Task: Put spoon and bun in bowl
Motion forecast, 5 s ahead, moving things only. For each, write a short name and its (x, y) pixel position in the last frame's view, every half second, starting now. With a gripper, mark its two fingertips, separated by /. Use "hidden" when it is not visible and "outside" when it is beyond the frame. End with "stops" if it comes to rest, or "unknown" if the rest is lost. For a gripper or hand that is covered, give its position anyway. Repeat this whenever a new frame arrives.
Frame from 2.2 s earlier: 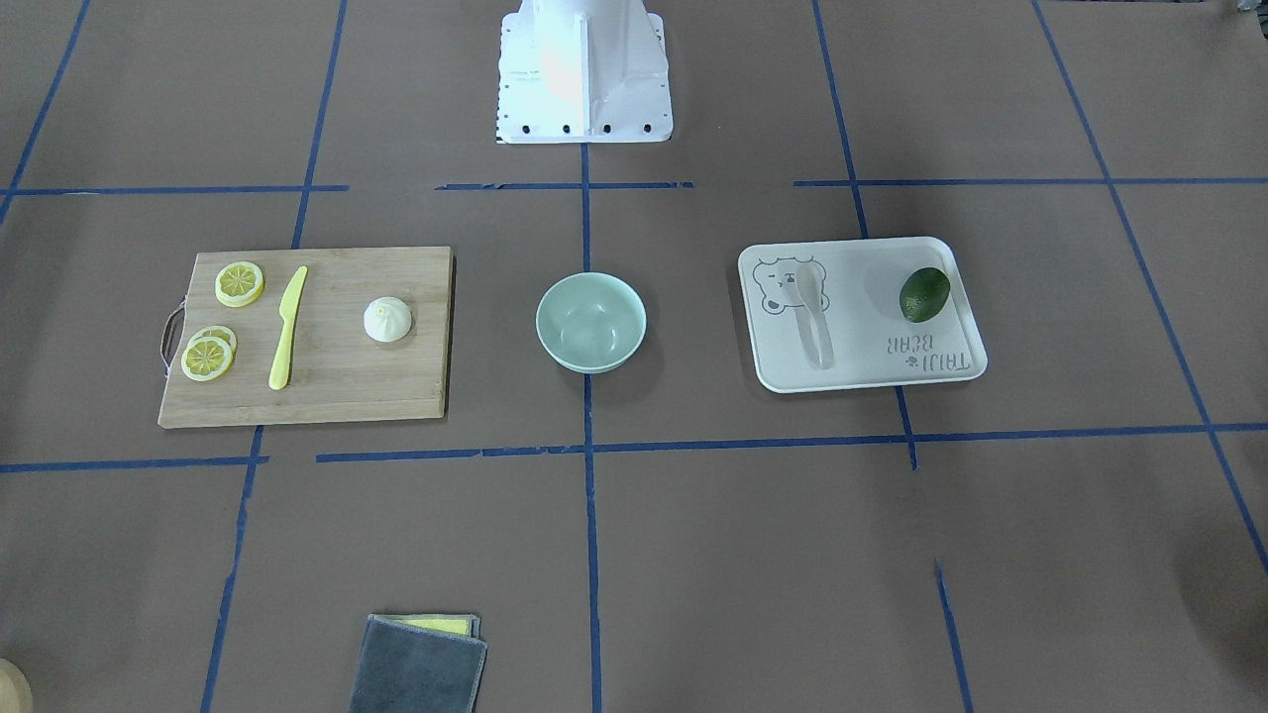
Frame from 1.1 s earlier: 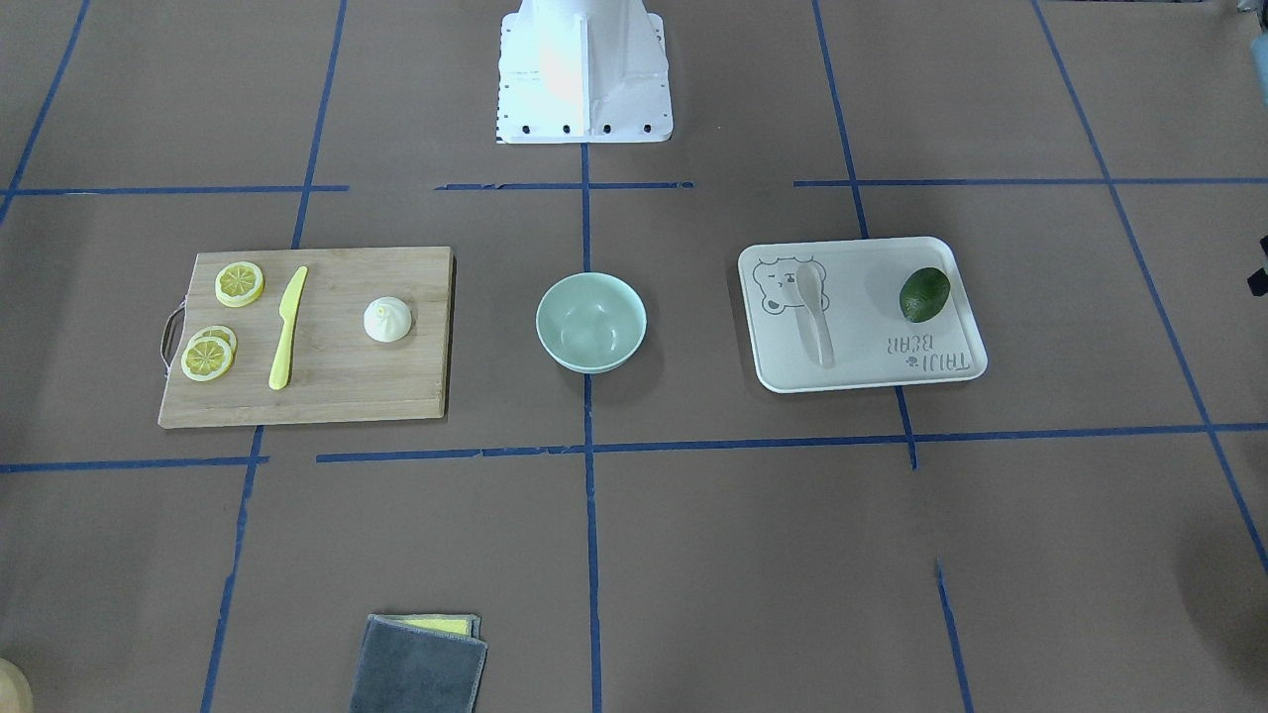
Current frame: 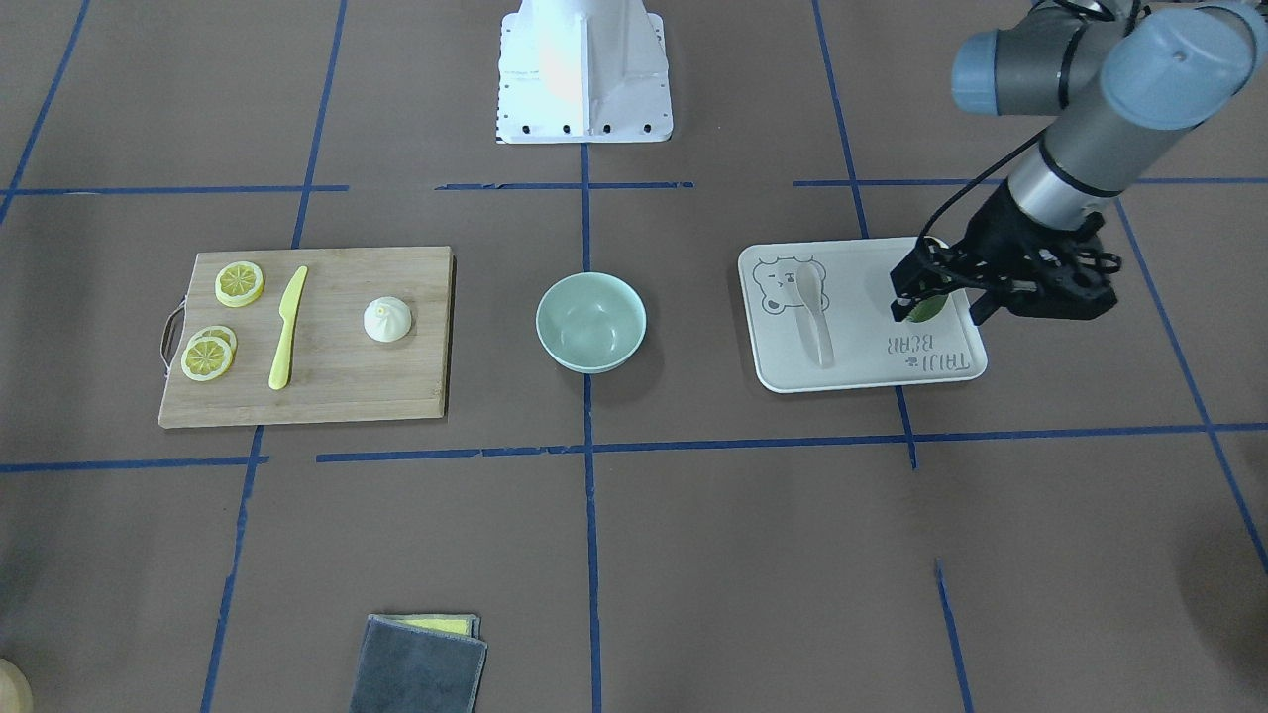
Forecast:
white spoon: (812, 309) (812, 309) (812, 309) (812, 309) (812, 309) (812, 309) (812, 309) (812, 309) (800, 302) (780, 291) (754, 283)
robot's left gripper: (902, 321)/(832, 320) (847, 334)/(784, 336) (842, 338)/(783, 340) (835, 335)/(779, 338) (834, 332)/(786, 335) (837, 329)/(791, 331) (830, 327)/(794, 329) (817, 319)/(806, 320) (814, 299)/(801, 300) (788, 301)/(775, 302) (739, 293)/(726, 295)
robot's right gripper: outside outside (14, 312)/outside (50, 305)/outside (70, 301)/outside (96, 295)/(12, 303) (174, 292)/(92, 296) (270, 291)/(192, 293) (368, 286)/(293, 287) (401, 294)/(330, 294) (421, 314)/(352, 315)

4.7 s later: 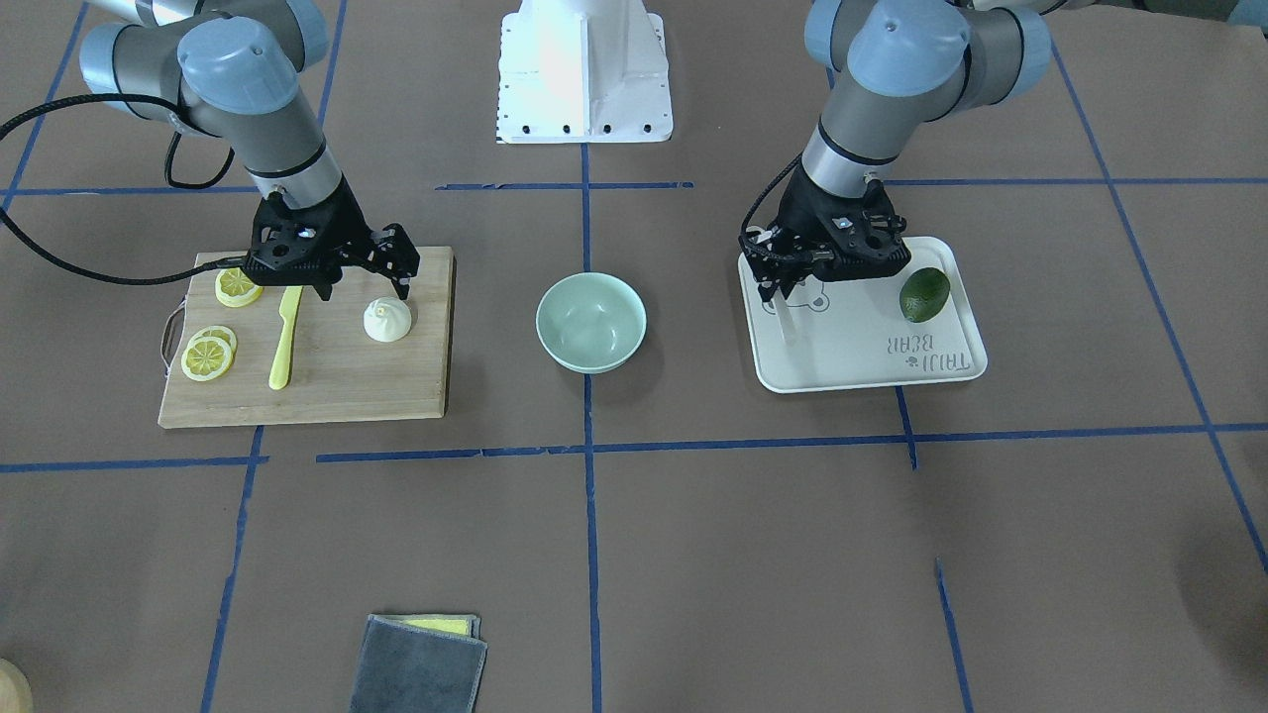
white spoon: (773, 287) (744, 281) (715, 275) (683, 276) (650, 279) (616, 298) (607, 315) (605, 330) (603, 345) stops
white round bun: (388, 319) (388, 319) (388, 319) (388, 319) (388, 319) (379, 317) (393, 314) (414, 311) (435, 308) (520, 302) (562, 310)
robot's left gripper: (763, 297)/(750, 298) (735, 293)/(722, 294) (721, 290)/(708, 292) (691, 294)/(678, 296) (646, 305)/(635, 307) (618, 320)/(607, 322) (618, 323)/(598, 326) (664, 331)/(603, 341) (762, 330)/(691, 339) (875, 343)/(797, 349) (1032, 356)/(939, 361)
robot's right gripper: (405, 301)/(335, 302) (427, 321)/(360, 321) (414, 330)/(375, 330) (398, 329)/(389, 329) (392, 327)/(383, 328) (383, 326)/(376, 326) (385, 324)/(377, 324) (398, 322)/(391, 323) (471, 313)/(463, 313) (553, 306)/(545, 307) (590, 312)/(570, 316)

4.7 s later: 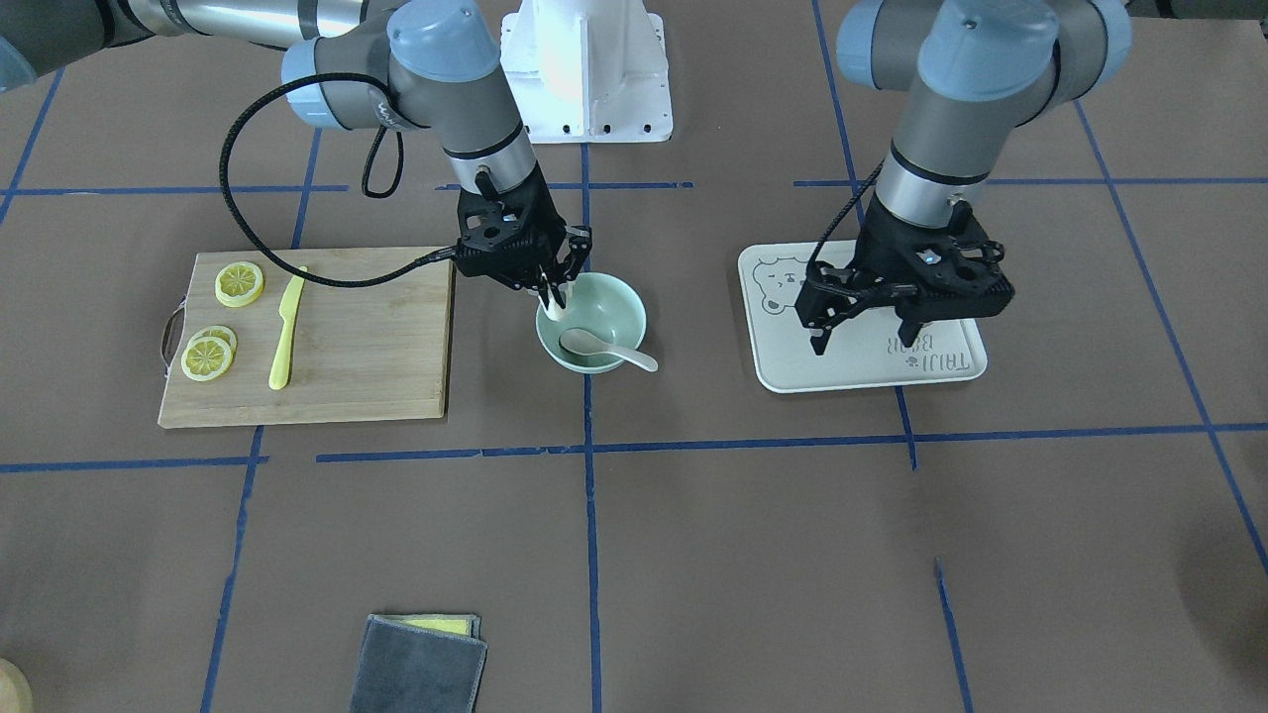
white round bun: (557, 299) (565, 315) (573, 331) stops
robot's left gripper: (923, 349)/(839, 355) (1097, 359)/(999, 364) (1246, 360)/(1134, 361) outside/(1256, 350) outside outside outside stops
robot's right gripper: (568, 310)/(560, 311) (606, 308)/(564, 314) (631, 296)/(559, 306) (610, 299)/(536, 309) (463, 296)/(381, 307) (200, 314)/(107, 333) outside outside outside stops

